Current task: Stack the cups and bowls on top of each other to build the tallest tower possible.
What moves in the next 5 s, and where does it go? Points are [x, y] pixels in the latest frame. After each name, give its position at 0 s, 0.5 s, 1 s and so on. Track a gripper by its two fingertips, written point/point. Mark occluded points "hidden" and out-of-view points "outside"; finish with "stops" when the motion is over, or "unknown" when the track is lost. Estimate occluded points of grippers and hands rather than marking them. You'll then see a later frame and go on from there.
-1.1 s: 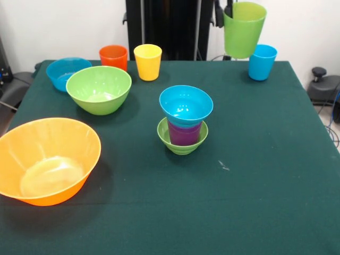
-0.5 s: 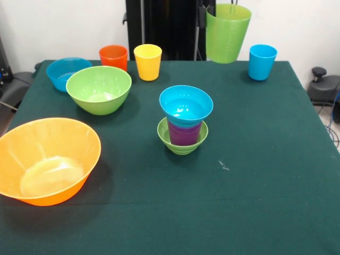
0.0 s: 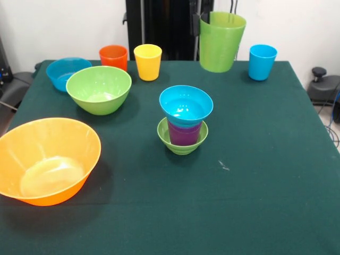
green cup: [222, 41] [215, 50] [211, 58] [199, 66] [198, 72] [206, 77] [205, 79] [199, 81] [194, 87] [188, 97] [181, 104]
gripper: [202, 35]/[202, 35] [197, 45]/[197, 45] [194, 54]/[194, 54] [180, 64]/[180, 64] [179, 69]/[179, 69] [190, 75]/[190, 75] [188, 76]/[188, 76] [181, 77]/[181, 77] [174, 82]/[174, 82] [169, 93]/[169, 93] [163, 100]/[163, 100]

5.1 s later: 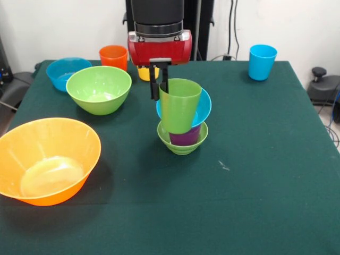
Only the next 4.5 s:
green cup: [180, 105] [170, 103] [164, 89] [164, 65] [168, 53] [178, 58] [188, 64] [198, 66] [217, 66] [252, 74]
gripper: [161, 100]/[161, 100] [149, 98]/[149, 98] [146, 85]/[146, 85] [146, 49]/[146, 49] [147, 42]/[147, 42] [163, 54]/[163, 54] [173, 59]/[173, 59] [181, 59]/[181, 59] [207, 61]/[207, 61] [242, 70]/[242, 70]

